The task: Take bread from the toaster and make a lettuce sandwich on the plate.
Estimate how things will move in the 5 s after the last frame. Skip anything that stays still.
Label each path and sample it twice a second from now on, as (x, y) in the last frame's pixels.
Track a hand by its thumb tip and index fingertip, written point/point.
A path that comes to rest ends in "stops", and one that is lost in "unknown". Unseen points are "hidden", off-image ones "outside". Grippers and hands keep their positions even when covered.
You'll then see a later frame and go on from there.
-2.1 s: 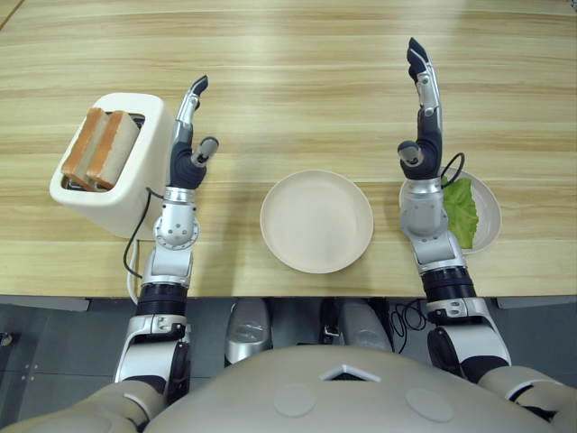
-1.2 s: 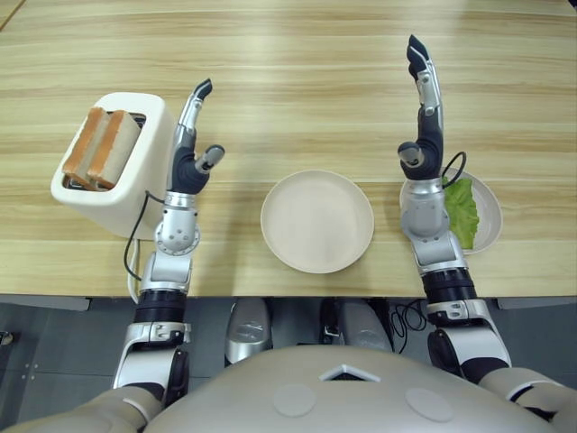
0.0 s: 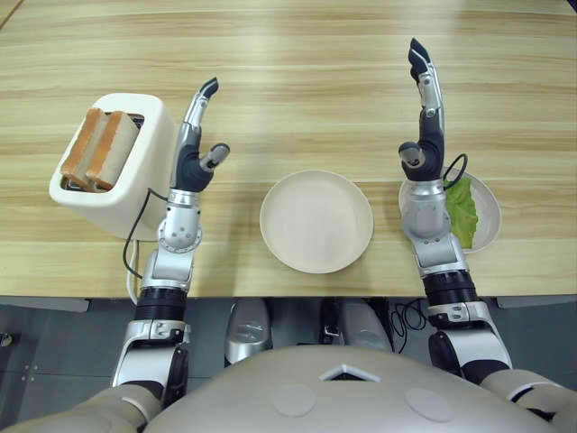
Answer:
bread slice: (92, 155) (92, 155) (92, 155) (92, 155) (92, 155) (92, 155) (92, 155) (90, 156) (86, 156) (83, 154) (80, 157)
left robot hand: (225, 147)/(215, 78) (224, 146)/(215, 78) (224, 145)/(215, 78) (223, 143)/(205, 58) (196, 143)/(162, 47) (129, 147)/(92, 91) (102, 150)/(65, 112) (97, 155)/(60, 120) (88, 157)/(53, 126) (81, 158)/(47, 129) (77, 162)/(63, 138)
right robot hand: (406, 149)/(414, 39) (409, 147)/(418, 38) (412, 145)/(422, 37) (415, 143)/(425, 36) (419, 143)/(432, 37) (428, 148)/(447, 43) (436, 150)/(459, 47) (439, 151)/(463, 49) (437, 152)/(461, 50) (434, 152)/(458, 50) (432, 154)/(456, 49)

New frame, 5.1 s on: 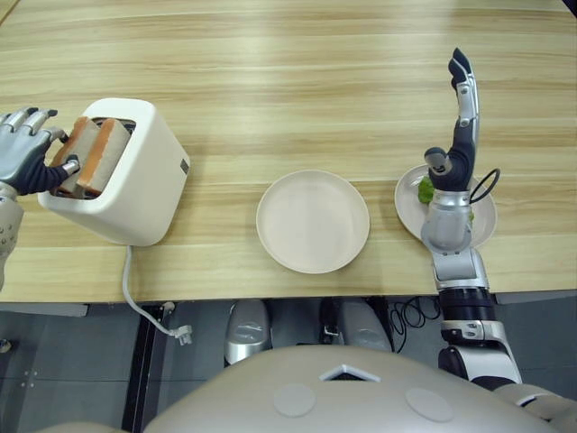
bread slice: (79, 158) (56, 90) (89, 50) (271, 142) (309, 201) (312, 213) (320, 219) stops
bread slice: (106, 160) (108, 156) (110, 153) (113, 153) (113, 153) (114, 153) (116, 152) (115, 152) (112, 153) stops
green lettuce leaf: (453, 208) (453, 208) (453, 208) (453, 208) (453, 208) (458, 209) (464, 211) (433, 196) (375, 170) (324, 207) (318, 215)
small glossy plate: (450, 211) (450, 211) (450, 211) (450, 211) (452, 211) (455, 215) (458, 221) (458, 224) stops
left robot hand: (77, 163)/(67, 140) outside outside (258, 110)/(260, 96) (302, 174)/(306, 165) (305, 183)/(310, 174) (312, 181)/(315, 171) (280, 150)/(279, 122) (223, 98)/(215, 42) (110, 51)/(75, 0) (128, 86)/(90, 29)
right robot hand: (431, 154)/(456, 49) (425, 154)/(451, 48) (430, 147)/(455, 39) (445, 150)/(461, 70) (444, 198)/(449, 155) (451, 218)/(454, 185) (458, 216)/(457, 193) (427, 199)/(421, 180) (371, 172)/(360, 152) (319, 207)/(307, 195) (315, 226)/(300, 192)

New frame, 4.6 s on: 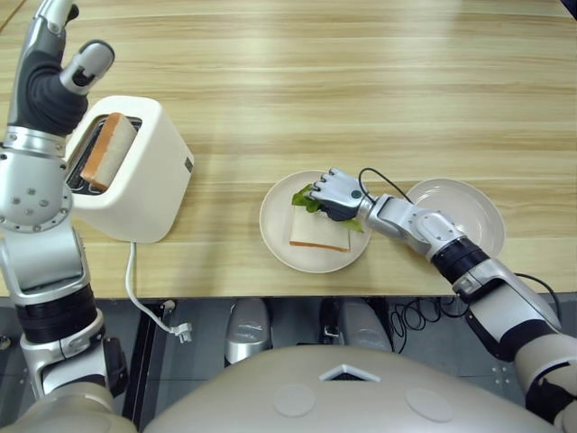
bread slice: (112, 153) (109, 155) (108, 155) (111, 155) (108, 149) (105, 102) (226, 113) (312, 194) (320, 214) stops
green lettuce leaf: (324, 207) (316, 217) (313, 222) (313, 222) (313, 222) (313, 222) (313, 222) (313, 222) (316, 222) stops
left robot hand: (106, 48)/(70, 0) (133, 96)/(94, 36) (130, 133)/(88, 76) (135, 160)/(96, 121) (115, 151)/(94, 127) (92, 81)/(76, 62) (212, 81)/(203, 64) (306, 163)/(302, 154) (317, 186)/(313, 178) (314, 187)/(310, 180) (315, 175)/(310, 164)
right robot hand: (319, 207)/(306, 194) (314, 231)/(298, 191) (322, 224)/(308, 161) (336, 208)/(327, 135) (340, 203)/(336, 128) (344, 198)/(341, 121) (357, 187)/(360, 109) (378, 181)/(381, 97) (370, 248)/(340, 170) (344, 281)/(311, 221) (330, 281)/(307, 231)

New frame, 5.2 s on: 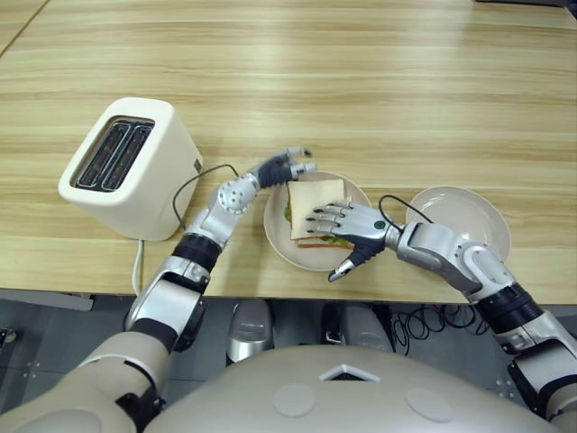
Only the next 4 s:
bread slice: (325, 221) (324, 220) (324, 220) (324, 220) (314, 193) (318, 156) (321, 146) (323, 144) (324, 143)
bread slice: (318, 208) (316, 206) (319, 205) (318, 205) (309, 177) (314, 138) (318, 127) (319, 123) (320, 121)
green lettuce leaf: (319, 218) (318, 217) (318, 217) (318, 217) (309, 189) (312, 150) (315, 140) (317, 138) (318, 136)
large beige plate: (316, 221) (316, 221) (316, 221) (316, 221) (308, 192) (314, 152) (317, 141) (318, 137) (319, 135)
left robot hand: (316, 167)/(311, 154) (261, 83)/(249, 23) (249, 215)/(256, 197) (261, 281)/(270, 274) (276, 256)/(283, 250) (283, 203)/(286, 198) (252, 163)/(257, 139) (212, 127)/(220, 80) (188, 105)/(197, 44)
right robot hand: (329, 279)/(307, 230) (325, 265)/(307, 218) (361, 255)/(348, 237) (362, 283)/(351, 274) (348, 257)/(338, 249) (335, 198)/(329, 190) (367, 178)/(372, 122) (410, 170)/(429, 54) (435, 165)/(463, 14)

